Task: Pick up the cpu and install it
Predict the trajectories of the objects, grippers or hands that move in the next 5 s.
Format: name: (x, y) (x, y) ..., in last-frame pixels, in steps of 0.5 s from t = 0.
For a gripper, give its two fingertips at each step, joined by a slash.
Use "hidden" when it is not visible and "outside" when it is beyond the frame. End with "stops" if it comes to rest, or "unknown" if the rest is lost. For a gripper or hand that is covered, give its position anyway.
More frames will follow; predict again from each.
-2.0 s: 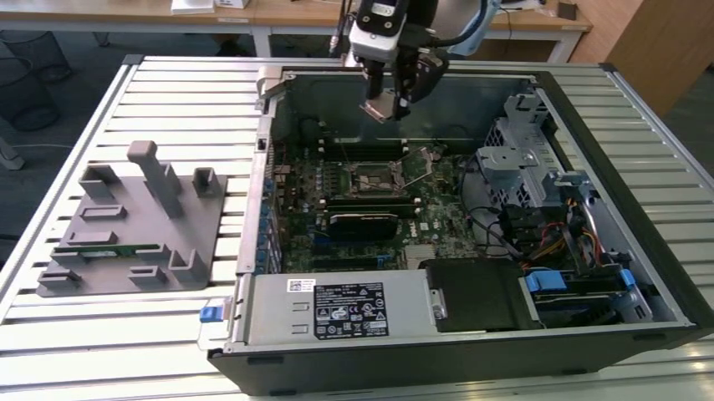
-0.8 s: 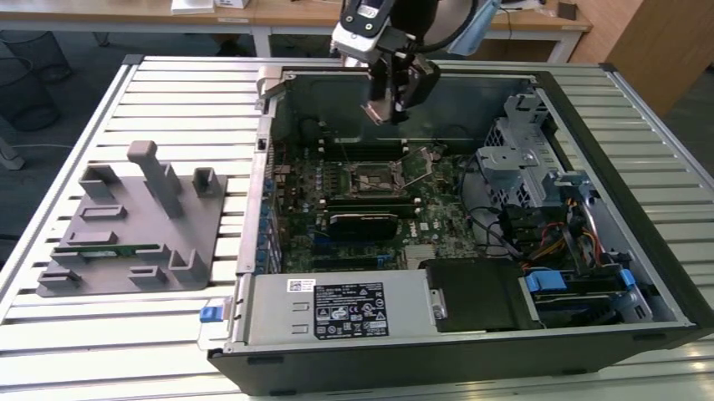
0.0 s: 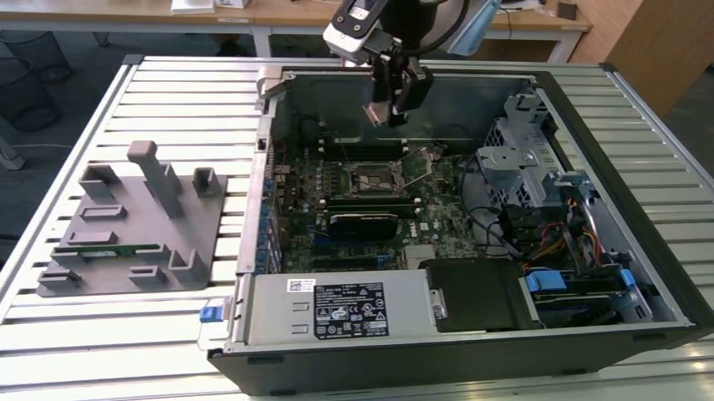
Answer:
square silver CPU: (380, 113) (380, 116) (380, 117) (380, 117) (380, 118) (380, 118) (380, 119) (380, 120) (380, 123) (380, 126) (380, 128)
gripper: (392, 132)/(380, 112) (392, 135)/(380, 115) (392, 136)/(380, 116) (392, 137)/(380, 116) (392, 137)/(380, 117) (392, 138)/(380, 117) (391, 138)/(380, 118) (390, 140)/(382, 119) (390, 143)/(383, 122) stops

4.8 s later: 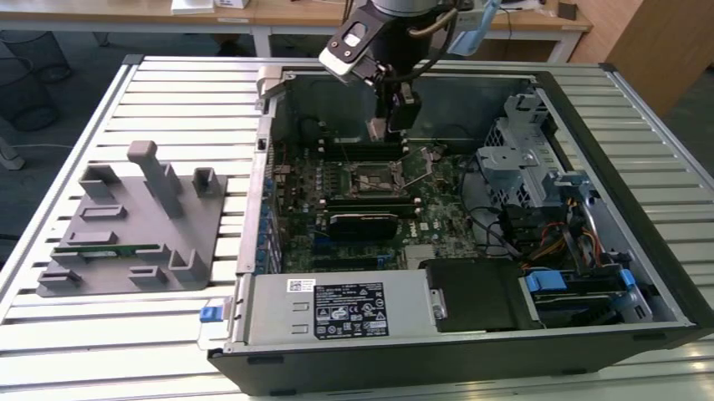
square silver CPU: (380, 128) (380, 129) (380, 130) (380, 131) (380, 132) (380, 134) (380, 135) (380, 139) (379, 143) (378, 147) (378, 150)
gripper: (389, 148)/(382, 127) (389, 148)/(382, 127) (389, 149)/(382, 128) (389, 150)/(382, 129) (389, 151)/(382, 130) (389, 152)/(382, 131) (388, 154)/(382, 133) (388, 156)/(382, 136) (387, 160)/(382, 139) (386, 164)/(381, 143) (385, 168)/(381, 147)

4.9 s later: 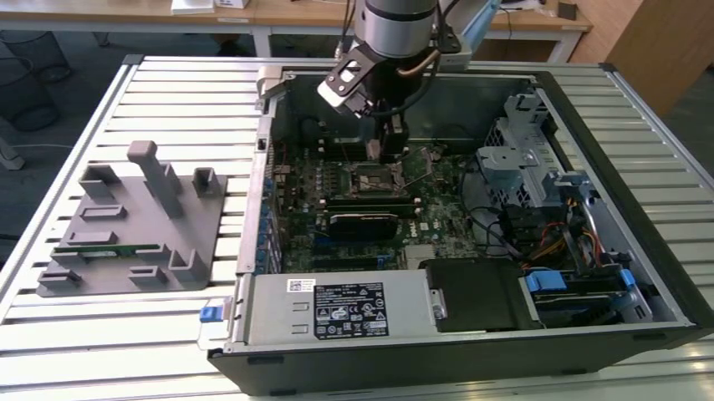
square silver CPU: (378, 149) (377, 152) (377, 154) (376, 157) (375, 161) (374, 165) (374, 168) (374, 171) stops
gripper: (385, 167)/(381, 147) (384, 170)/(380, 149) (382, 173)/(378, 152) (381, 175)/(377, 155) (380, 178)/(376, 157) (379, 181)/(376, 161) (379, 185)/(375, 164) (378, 187)/(375, 167) stops

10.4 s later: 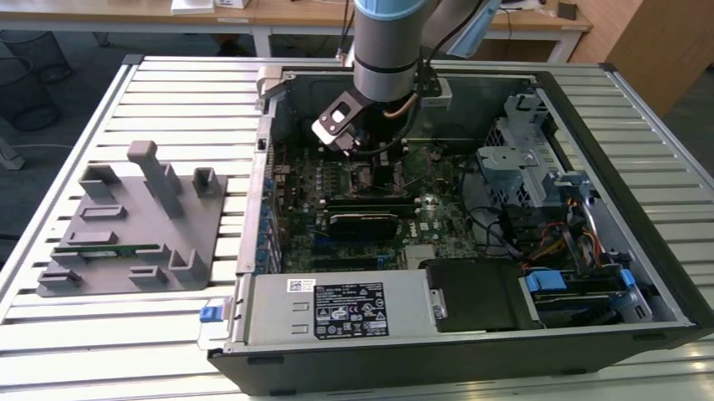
gripper: (376, 193)/(373, 170) (376, 192)/(373, 169) (376, 190)/(373, 167) (376, 186)/(374, 170) (376, 181)/(375, 173) (375, 176)/(375, 176) stops

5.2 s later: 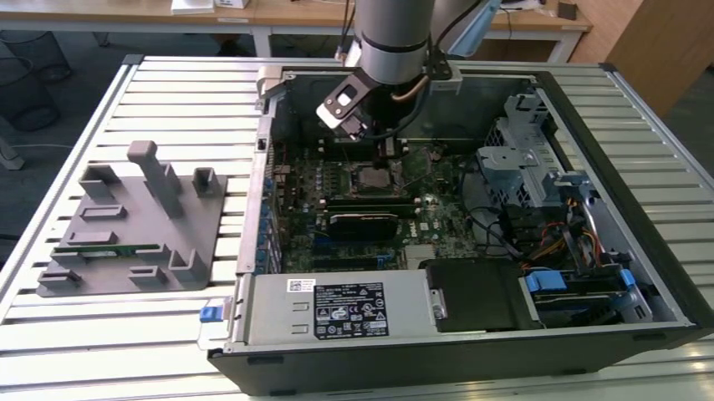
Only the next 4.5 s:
gripper: (379, 173)/(379, 172) (380, 166)/(380, 166) (381, 157)/(381, 157) (381, 158)/(381, 158) (382, 158)/(382, 158) (383, 158)/(383, 158) (383, 158)/(383, 158) (385, 158)/(385, 158) stops

